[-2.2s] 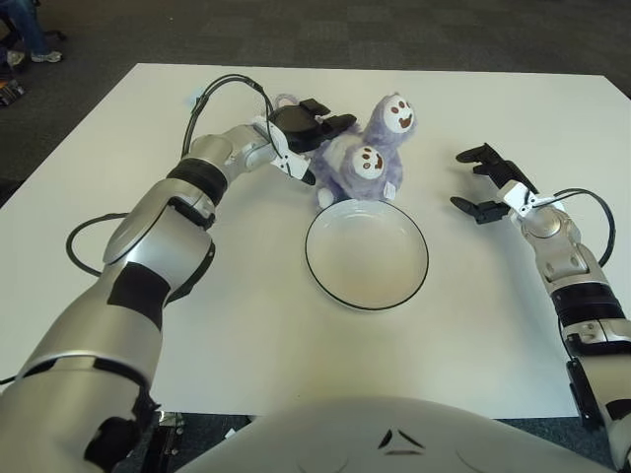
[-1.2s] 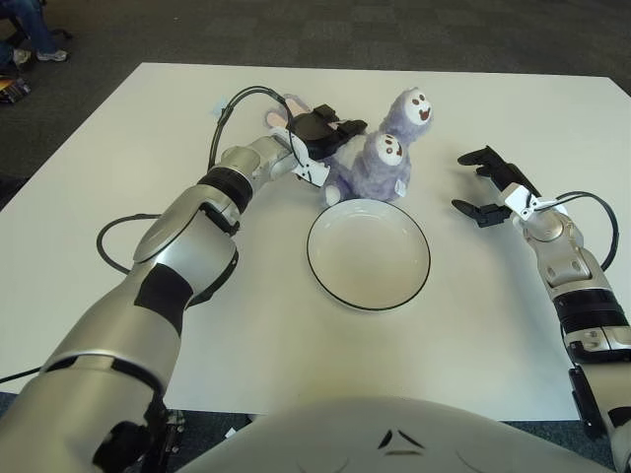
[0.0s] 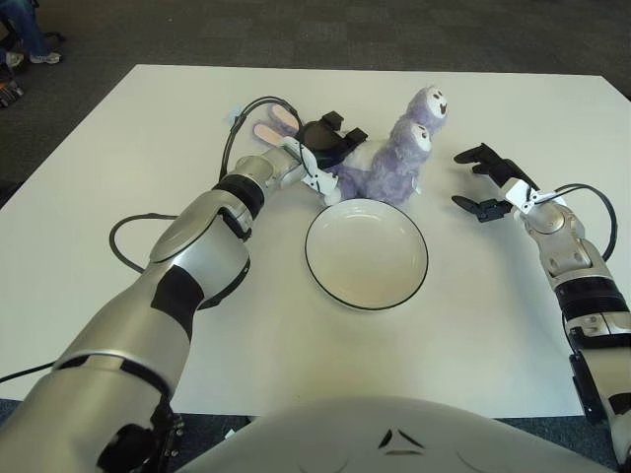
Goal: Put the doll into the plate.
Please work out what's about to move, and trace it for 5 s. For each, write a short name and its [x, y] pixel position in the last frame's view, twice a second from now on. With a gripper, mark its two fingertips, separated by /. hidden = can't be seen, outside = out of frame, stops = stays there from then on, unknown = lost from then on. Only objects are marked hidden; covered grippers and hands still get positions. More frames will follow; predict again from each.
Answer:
purple plush rabbit: [362, 154] [363, 154] [361, 154] [348, 148] [334, 142] [337, 133] [345, 117] [357, 117] [359, 143] [362, 169] [361, 186]
left gripper: [335, 180]/[366, 146] [336, 181]/[368, 148] [333, 180]/[365, 146] [321, 174]/[351, 139] [310, 168]/[337, 132] [312, 161]/[339, 120] [317, 150]/[346, 102] [324, 154]/[356, 102] [322, 172]/[360, 126] [320, 190]/[364, 150] [317, 202]/[364, 166]

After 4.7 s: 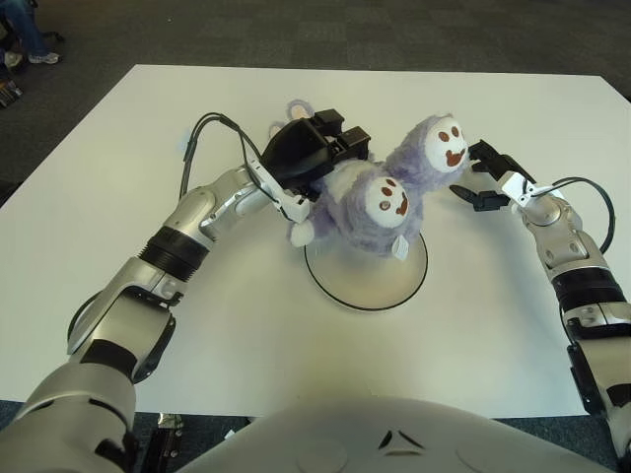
purple plush rabbit: [363, 179] [360, 190] [365, 206] [370, 213] [374, 217] [383, 222] [393, 225] [395, 225] stops
left gripper: [319, 197]/[366, 160] [315, 206]/[363, 170] [319, 218]/[368, 182] [322, 222]/[371, 187] [325, 227]/[373, 189] [329, 236]/[380, 193] [332, 241]/[388, 192] [335, 240]/[390, 180] [337, 238]/[391, 166] [340, 235]/[392, 152] [324, 208]/[363, 127]

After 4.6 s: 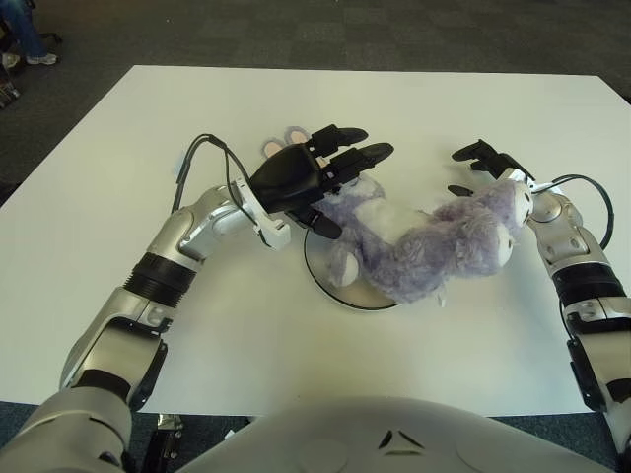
left gripper: [340, 235]/[392, 149] [320, 201]/[356, 121] [299, 168]/[320, 93] [285, 147]/[291, 85] [271, 146]/[269, 115] [256, 143]/[254, 129] [254, 140]/[255, 131] [258, 142]/[261, 136] [262, 145]/[265, 137] [266, 152]/[268, 139] [264, 155]/[267, 141]
right gripper: [448, 187]/[452, 157] [449, 188]/[454, 156] [450, 189]/[456, 156] [453, 187]/[460, 154] [461, 177]/[470, 154] [474, 167]/[483, 157] [484, 164]/[490, 159] [489, 165]/[493, 161] [490, 169]/[492, 165] [490, 177]/[493, 173] [488, 182]/[492, 176]

